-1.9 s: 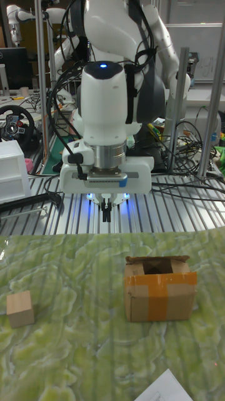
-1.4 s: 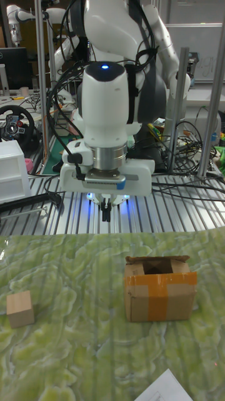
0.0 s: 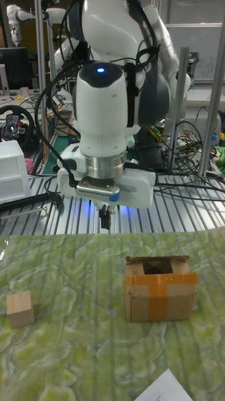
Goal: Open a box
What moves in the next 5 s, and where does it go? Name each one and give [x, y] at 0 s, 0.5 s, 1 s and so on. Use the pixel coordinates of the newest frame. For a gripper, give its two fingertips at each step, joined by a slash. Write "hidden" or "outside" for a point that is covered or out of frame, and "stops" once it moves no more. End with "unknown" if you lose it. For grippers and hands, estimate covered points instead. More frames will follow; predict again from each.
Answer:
cardboard box with orange tape: [159, 289] [159, 289] [159, 289] [159, 289] [159, 289] [159, 289] [159, 289] [159, 289] [159, 289] [159, 287] [159, 284]
robot gripper: [103, 228]/[108, 229] [104, 228]/[108, 229] [106, 230]/[111, 231] [111, 233]/[115, 234] [118, 240]/[123, 241] [131, 250]/[135, 251] [143, 260]/[147, 262] [148, 266]/[151, 267] [150, 269]/[154, 271] [151, 260]/[155, 261] [152, 250]/[156, 252]

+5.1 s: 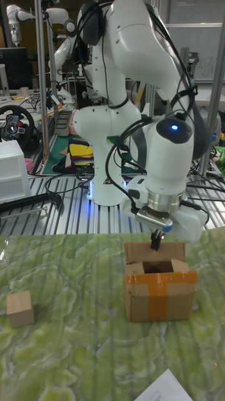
cardboard box with orange tape: [159, 284] [159, 284] [159, 288] [159, 290] [160, 289] [159, 287] [159, 284] stops
robot gripper: [153, 248]/[156, 250] [151, 250]/[155, 252] [150, 255]/[154, 257] [150, 260]/[154, 261] [151, 258]/[155, 260] [154, 260]/[159, 262] [157, 262]/[162, 264] [158, 269]/[162, 271] [158, 276]/[162, 278] [159, 285]/[163, 287] [157, 289]/[161, 292]

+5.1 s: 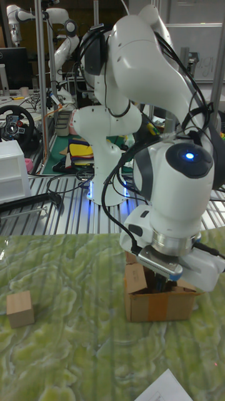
robot gripper: [157, 290]/[161, 292] [156, 295]/[161, 297] [156, 299]/[160, 301] [156, 300]/[161, 303] [157, 302]/[162, 304] [157, 302]/[162, 304] [159, 303]/[163, 305] [159, 306]/[164, 309] [160, 310]/[165, 312] [161, 316]/[166, 319] [161, 305]/[166, 308]

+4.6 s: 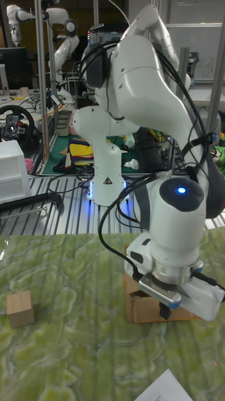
cardboard box with orange tape: [161, 287] [161, 286] [161, 285] [160, 285] [160, 284] [160, 284] [160, 284] [160, 284] [159, 284] [158, 284] [157, 284]
robot gripper: [161, 316]/[166, 319] [161, 303]/[166, 305] [162, 292]/[166, 295] [161, 288]/[165, 291] [157, 287]/[161, 289] [152, 286]/[156, 288] [146, 283]/[150, 285] [138, 279]/[142, 281] [131, 280]/[135, 282] [124, 282]/[129, 285] [118, 285]/[122, 287]

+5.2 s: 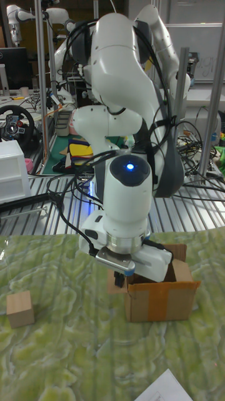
cardboard box with orange tape: [157, 284] [158, 284] [160, 284] [161, 283] [161, 283] [161, 283] [161, 283] [161, 283] [161, 281] [162, 279] [162, 278]
robot gripper: [116, 285]/[121, 287] [120, 283]/[124, 285] [123, 282]/[127, 284] [127, 279]/[131, 281] [135, 273]/[139, 275] [143, 270]/[147, 272] [150, 271]/[154, 274] [157, 273]/[161, 275] [161, 275]/[166, 277] [166, 278]/[170, 280] [170, 278]/[174, 280]

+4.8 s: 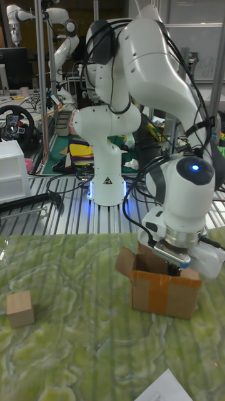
robot gripper: [168, 279]/[173, 281] [172, 276]/[176, 278] [174, 274]/[178, 276] [176, 272]/[180, 275] [176, 272]/[181, 274] [175, 271]/[179, 273] [178, 271]/[182, 272] [184, 270]/[188, 271] [189, 269]/[193, 270] [201, 270]/[205, 271] [207, 274]/[211, 276]

